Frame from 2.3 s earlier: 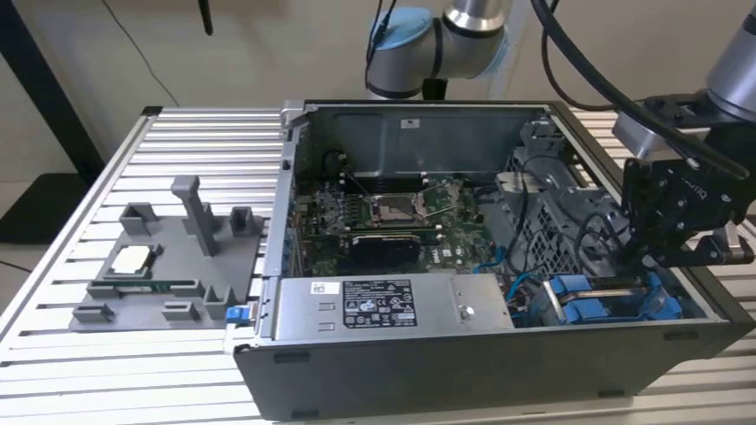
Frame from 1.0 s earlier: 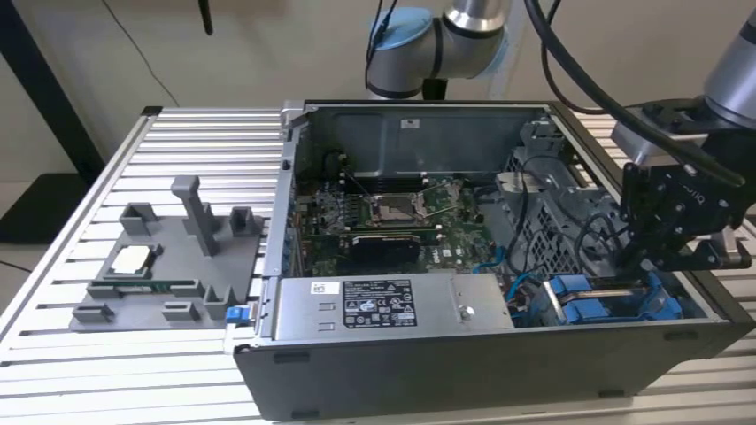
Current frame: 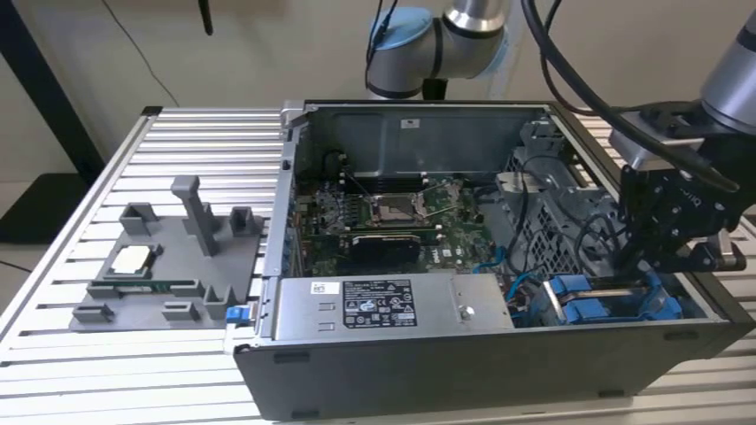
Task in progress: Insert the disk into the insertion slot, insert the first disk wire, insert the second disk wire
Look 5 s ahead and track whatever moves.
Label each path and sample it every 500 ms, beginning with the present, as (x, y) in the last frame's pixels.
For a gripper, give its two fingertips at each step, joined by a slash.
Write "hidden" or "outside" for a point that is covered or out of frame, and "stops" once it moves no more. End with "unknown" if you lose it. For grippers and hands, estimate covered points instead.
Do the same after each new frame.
black disk cable with connector: (598, 235) (598, 235) (598, 236) (598, 236) (599, 236) (605, 236) (614, 235) stops
gripper: (627, 267)/(632, 274) (624, 271)/(629, 278) (620, 271)/(629, 284) (625, 264)/(634, 277) (631, 256)/(641, 269) (637, 248)/(647, 261) (643, 241)/(653, 254) (643, 240)/(653, 254) (644, 239)/(654, 252) stops

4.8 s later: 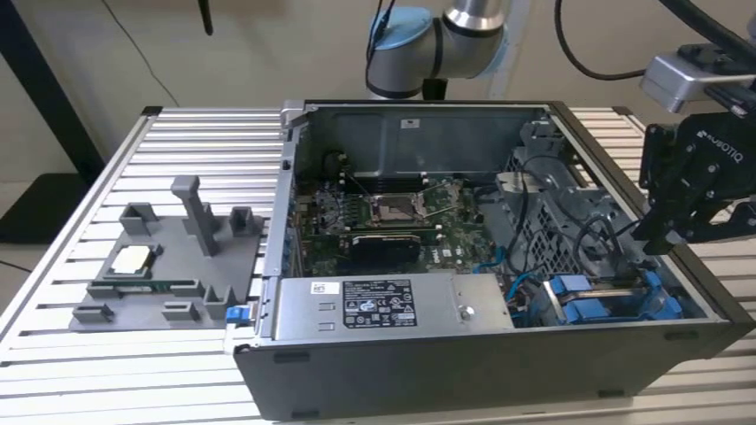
gripper: (646, 236)/(657, 249) (650, 236)/(661, 249) (658, 235)/(668, 248) (659, 235)/(670, 248) (660, 235)/(671, 248) (662, 235)/(673, 248) (664, 235)/(675, 248) (661, 230)/(672, 243) (660, 225)/(670, 238) (661, 219)/(672, 231) (659, 217)/(669, 230)

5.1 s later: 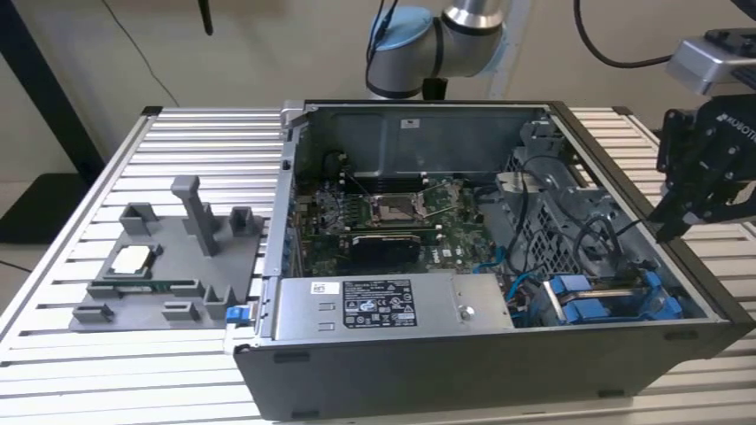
black disk cable with connector: (621, 229) (620, 228) (619, 227) (616, 225) (615, 224) (614, 223) (614, 223) (614, 223) (614, 220) (613, 219) (608, 217)
gripper: (661, 218)/(671, 230) (660, 221)/(671, 233) (654, 215)/(663, 227) (655, 216)/(663, 227) (658, 220)/(662, 224) (658, 220)/(662, 224) (658, 220)/(662, 225) (659, 219)/(663, 223) (662, 214)/(666, 219) (664, 209)/(668, 214) (658, 209)/(662, 214)

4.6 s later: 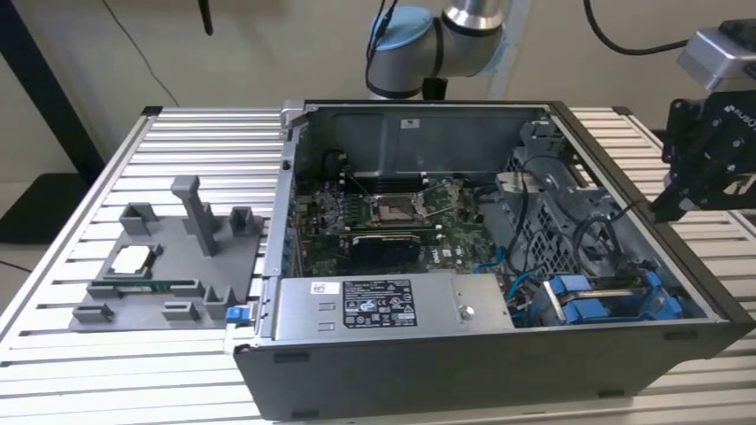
black disk cable with connector: (613, 218) (607, 216) (602, 216) (598, 218) (595, 220) (591, 222) (587, 224) stops
gripper: (664, 209)/(667, 214) (656, 209)/(660, 214) (643, 210)/(646, 215) (629, 211)/(632, 215) (617, 211)/(620, 216) (613, 211)/(617, 216) (613, 212)/(616, 216) (612, 214)/(615, 219) (609, 218)/(612, 223) (608, 222)/(611, 226) (608, 225)/(611, 230)

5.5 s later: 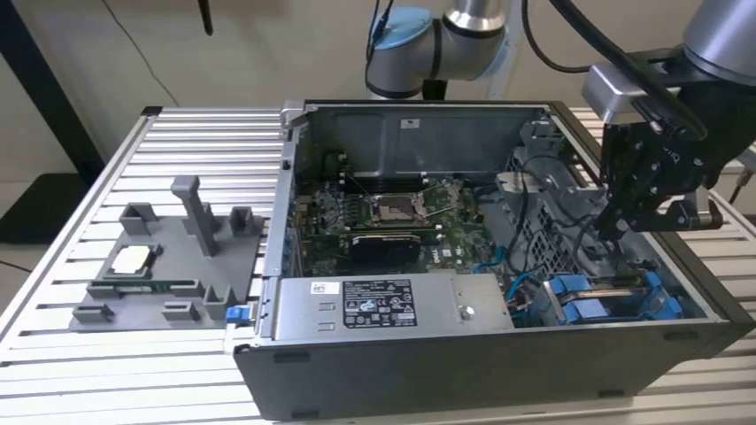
gripper: (607, 228)/(610, 233) (607, 231)/(610, 235) (606, 232)/(609, 237) (606, 232)/(609, 237) (606, 232)/(609, 237) (605, 236)/(608, 241) (608, 244)/(611, 249) (606, 250)/(609, 255) (608, 257)/(612, 262) (607, 262)/(611, 267) (609, 264)/(612, 269)

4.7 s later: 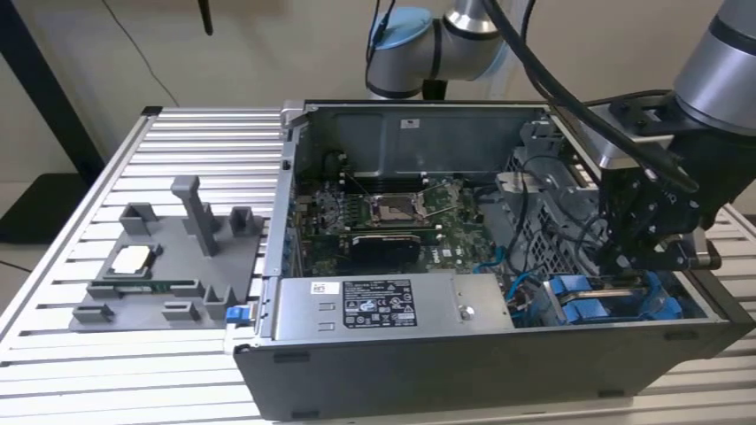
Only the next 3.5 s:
gripper: (609, 263)/(612, 268) (609, 265)/(612, 270) (610, 266)/(614, 271) (611, 267)/(614, 272) (609, 270)/(612, 275) (610, 261)/(618, 273) (615, 255)/(622, 267) (618, 251)/(626, 262)

